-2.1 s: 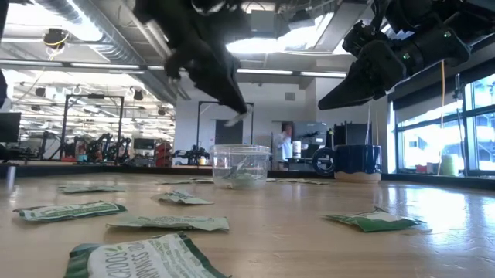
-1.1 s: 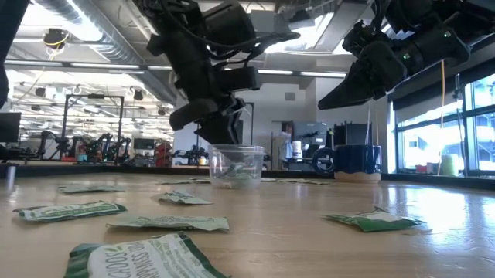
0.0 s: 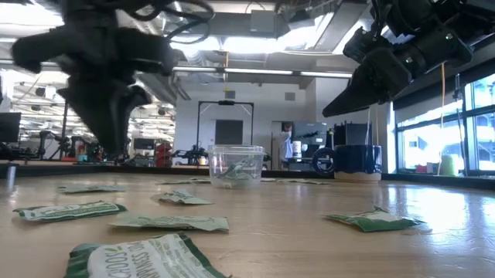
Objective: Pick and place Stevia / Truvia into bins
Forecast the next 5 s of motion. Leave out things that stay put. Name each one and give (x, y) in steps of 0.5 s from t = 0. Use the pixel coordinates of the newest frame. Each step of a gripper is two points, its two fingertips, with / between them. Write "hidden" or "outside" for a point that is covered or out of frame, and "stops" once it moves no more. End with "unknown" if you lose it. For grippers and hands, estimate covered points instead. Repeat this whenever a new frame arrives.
green sweetener packet: (91, 188) (91, 189) (95, 187) (134, 156) (207, 120) (239, 139) (240, 167) (238, 173) stops
robot's left gripper: (120, 153)/(115, 153) (99, 182)/(95, 183) (96, 188)/(95, 188) (110, 173)/(110, 173) (224, 100)/(224, 100) (239, 139)/(239, 139) (236, 171)/(235, 171) (239, 158)/(238, 159) (228, 98)/(224, 96) (201, 134)/(191, 133) (186, 192)/(175, 192)

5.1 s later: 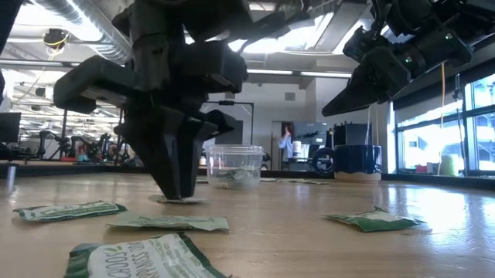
green sweetener packet: (179, 199) (173, 196) (213, 149) (235, 137) (235, 156) (235, 169) stops
green sweetener packet: (316, 182) (316, 182) (316, 182) (316, 182) (316, 182) (316, 182) (316, 182) (316, 182) (316, 182) (306, 161) (275, 116)
robot's left gripper: (185, 195)/(174, 196) (174, 194)/(173, 194) (231, 101)/(230, 101) (239, 133)/(239, 134) (236, 152)/(235, 153) (238, 128)/(236, 129) (222, 91)/(220, 90) (217, 80)/(216, 78) (211, 90)/(210, 88) stops
robot's right gripper: (323, 112)/(323, 113) (321, 107)/(320, 109) (320, 107)/(320, 109) (322, 109)/(322, 111) (322, 109)/(322, 112) (315, 101)/(316, 104) (316, 134)/(319, 135) (316, 176)/(319, 176) (314, 183)/(316, 183) (308, 162)/(309, 162) (269, 113)/(269, 113)

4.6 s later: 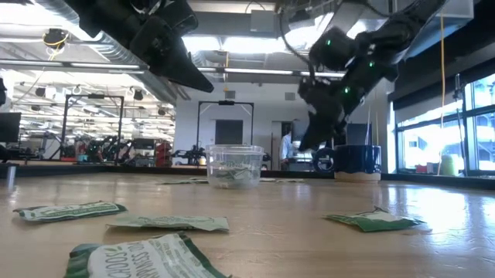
green sweetener packet: (302, 151) (265, 103) (251, 94) (238, 126) (235, 145) (234, 165) stops
green sweetener packet: (175, 182) (175, 182) (175, 182) (175, 182) (175, 182) (175, 182) (175, 182) (174, 182) (173, 182) (185, 164) (200, 143)
robot's left gripper: (211, 90)/(210, 88) (211, 91)/(210, 89) (211, 91)/(210, 89) (211, 91)/(210, 89) (210, 91)/(210, 89) (202, 101)/(201, 100) (186, 142)/(186, 142) (176, 173)/(176, 175) (172, 179)/(172, 180) (167, 181)/(167, 181) (191, 149)/(191, 149)
robot's right gripper: (300, 150)/(300, 150) (263, 102)/(264, 103) (250, 91)/(250, 92) (239, 131)/(239, 131) (240, 139)/(240, 139) (240, 139)/(242, 140) (261, 110)/(261, 112) (287, 100)/(287, 103) (288, 104)/(288, 107) stops

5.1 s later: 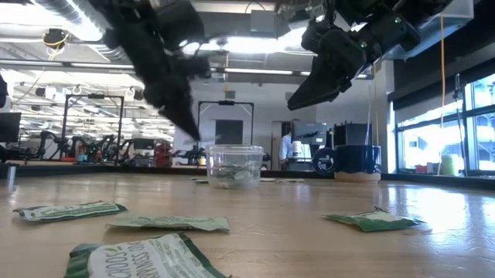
green sweetener packet: (202, 140) (213, 146) (223, 152) (232, 158) (233, 162) stops
green sweetener packet: (204, 181) (204, 181) (204, 181) (204, 181) (204, 181) (204, 179) (206, 168) (207, 158) (212, 144) (224, 124) (233, 115)
robot's left gripper: (198, 140)/(198, 140) (227, 122)/(227, 122) (230, 149)/(230, 149) (231, 139)/(229, 139) (203, 135)/(203, 135) (206, 169)/(205, 170) (206, 183)/(205, 184) (202, 182)/(202, 182) (211, 126)/(211, 126) (219, 114)/(219, 114) (227, 115)/(227, 115)
robot's right gripper: (289, 105)/(289, 108) (288, 105)/(289, 108) (288, 105)/(289, 108) (290, 107)/(290, 110) (293, 111)/(294, 114) (294, 112)/(294, 114) (294, 112)/(294, 114) (294, 112)/(295, 115) (295, 113)/(295, 116) (294, 112)/(295, 115) (292, 109)/(292, 112)

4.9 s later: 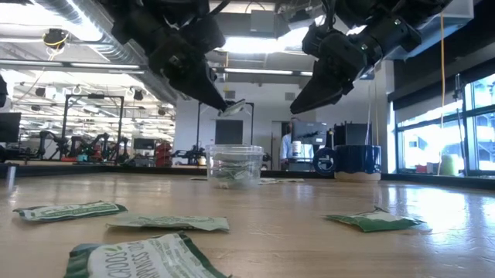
green sweetener packet: (233, 108) (234, 141) (230, 161) (230, 161) (230, 161) (230, 161) (230, 161) (230, 161) (231, 161) stops
green sweetener packet: (267, 182) (267, 182) (267, 182) (267, 182) (267, 182) (267, 182) (260, 164) (245, 118) (241, 126) (240, 148) (239, 157)
robot's left gripper: (226, 110)/(226, 110) (227, 140)/(226, 140) (228, 133)/(226, 133) (219, 104)/(219, 104) (213, 102)/(212, 102) (211, 105)/(210, 104) (205, 110)/(204, 109) (199, 120)/(198, 120) stops
robot's right gripper: (292, 109)/(292, 112) (292, 109)/(292, 112) (291, 109)/(292, 111) (277, 139)/(278, 139) (265, 175)/(267, 175) (271, 184)/(272, 183) (274, 167)/(274, 167) (252, 114)/(252, 114) (246, 116)/(246, 116) (245, 152)/(245, 152) (251, 157)/(251, 157)

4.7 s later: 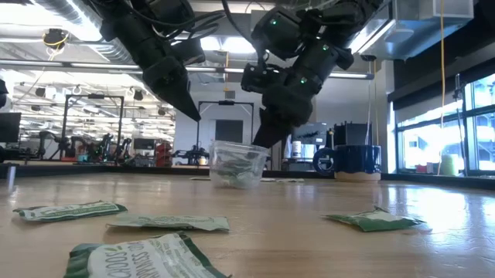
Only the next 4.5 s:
green sweetener packet: (200, 178) (200, 178) (200, 178) (200, 178) (200, 178) (200, 178) (203, 167) (222, 121) (228, 141) (230, 156)
robot's left gripper: (198, 120)/(198, 120) (198, 120)/(198, 120) (200, 118)/(200, 118) (203, 126)/(203, 126) (204, 154)/(205, 155) (199, 179)/(200, 181) (196, 178)/(196, 178) (223, 112)/(223, 112) (236, 134)/(236, 134) (232, 160)/(231, 160)
robot's right gripper: (251, 157)/(251, 157) (251, 157)/(251, 157) (246, 148)/(247, 148) (266, 97)/(267, 100) (275, 95)/(275, 98) (277, 102)/(278, 105) (278, 103)/(279, 106) (281, 109)/(282, 111) stops

